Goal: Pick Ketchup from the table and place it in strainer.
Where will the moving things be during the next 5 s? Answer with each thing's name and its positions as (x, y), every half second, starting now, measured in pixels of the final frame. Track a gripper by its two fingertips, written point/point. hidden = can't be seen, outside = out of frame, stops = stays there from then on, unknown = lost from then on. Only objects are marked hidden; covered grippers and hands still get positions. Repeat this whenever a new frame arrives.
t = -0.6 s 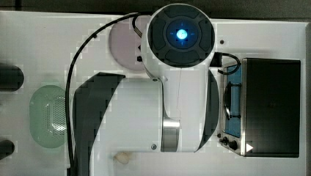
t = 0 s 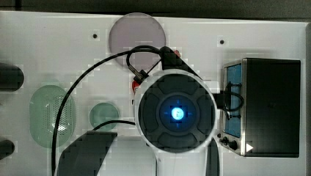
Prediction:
red ketchup bottle: (141, 100) (141, 100) (141, 100) (141, 100) (141, 100) (141, 100) (134, 99) (127, 97) (102, 105) (66, 115) (54, 116)
gripper: (174, 107)/(149, 83) (165, 99)/(140, 89) (160, 96)/(137, 97) (156, 96)/(136, 100) (155, 102)/(137, 106) (152, 100)/(139, 102) (158, 100)/(144, 102) (147, 89)/(129, 92) (107, 109)/(90, 111) (66, 118)/(49, 120) (56, 121)/(40, 119)

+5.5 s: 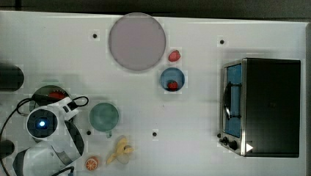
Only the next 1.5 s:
gripper: (66, 119)/(43, 115) (75, 109)/(50, 104) (128, 92)/(104, 76) (179, 114)/(157, 87)

